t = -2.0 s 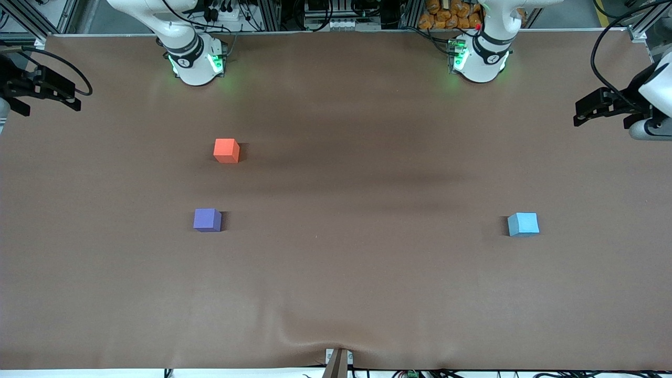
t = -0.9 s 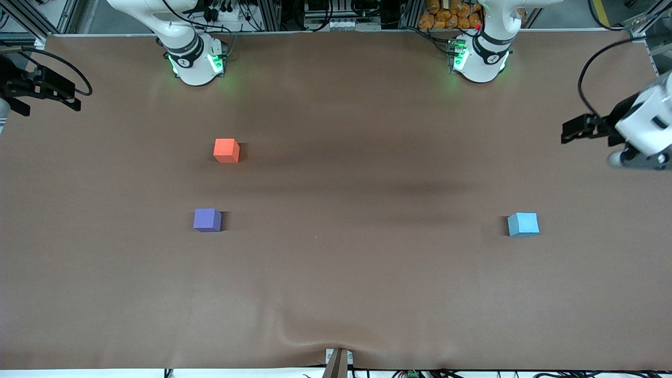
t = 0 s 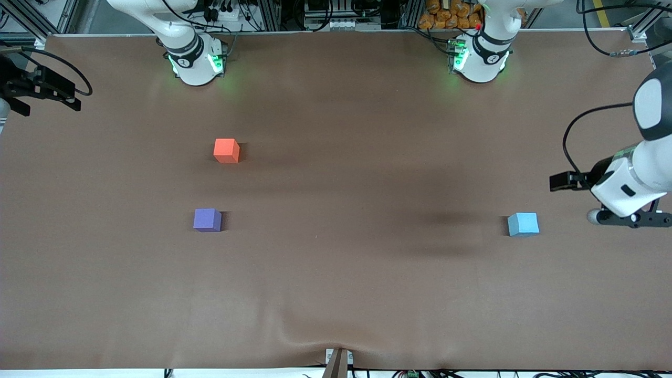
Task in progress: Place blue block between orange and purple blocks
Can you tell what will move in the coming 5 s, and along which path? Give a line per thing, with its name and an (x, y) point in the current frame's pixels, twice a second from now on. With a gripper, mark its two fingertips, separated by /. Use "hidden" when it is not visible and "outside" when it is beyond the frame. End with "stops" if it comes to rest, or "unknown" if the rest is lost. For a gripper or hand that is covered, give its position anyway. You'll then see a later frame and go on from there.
light blue block: (523, 225) (523, 225) (523, 225) (523, 225) (523, 225) (523, 225) (523, 225) (528, 235) (503, 240) (428, 223) (353, 198)
robot's left gripper: (553, 188)/(593, 190) (529, 208)/(564, 210) (524, 225)/(557, 226) (515, 231)/(545, 231) (508, 227)/(537, 227) (507, 225)/(536, 225) (507, 224)/(534, 225) (519, 237)/(536, 236) (507, 243)/(524, 241) (417, 225)/(433, 221) (334, 193)/(349, 189)

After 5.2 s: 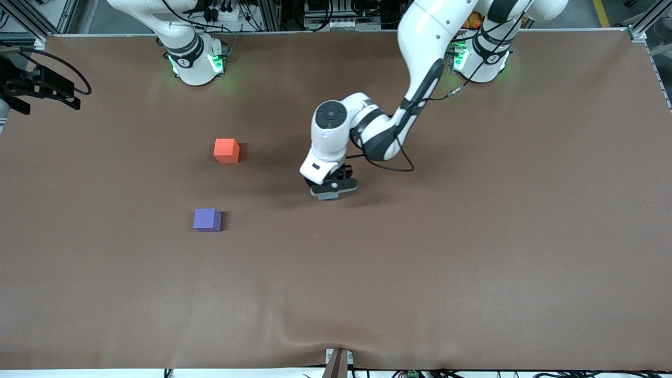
light blue block: (327, 189) (325, 188) (324, 188) (324, 188) (324, 188) (324, 188) (324, 188) (323, 189) (319, 190) (296, 187) (227, 176)
robot's left gripper: (318, 187)/(333, 185) (310, 186)/(337, 184) (346, 200)/(378, 194) (450, 213)/(486, 207) (532, 177)/(574, 177) (595, 144)/(640, 148) (570, 123)/(617, 128) (577, 112)/(625, 117) (572, 111)/(619, 111) (566, 113)/(612, 114) (566, 115)/(613, 116)
robot's right gripper: (31, 110)/(78, 105) (31, 110)/(78, 105) (54, 130)/(96, 125) (118, 180)/(153, 170) (213, 185)/(246, 182) (288, 191)/(318, 189) (302, 193)/(330, 189) (308, 187)/(336, 184) (311, 189)/(336, 187) (287, 188)/(304, 188) (209, 175)/(226, 176)

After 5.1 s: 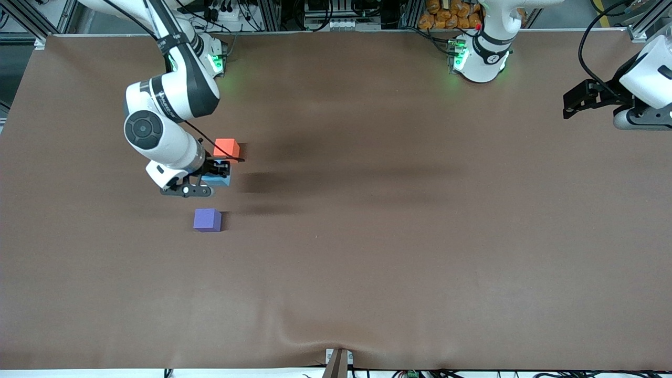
robot's right gripper: (207, 174)/(223, 174) (198, 177)/(214, 177) (206, 183)/(220, 183) (209, 185)/(223, 185) (206, 184)/(227, 184) (179, 186)/(210, 187) (91, 163)/(130, 161) (38, 137)/(83, 133) (56, 128)/(99, 123) (48, 129)/(92, 123) (48, 129)/(93, 123)

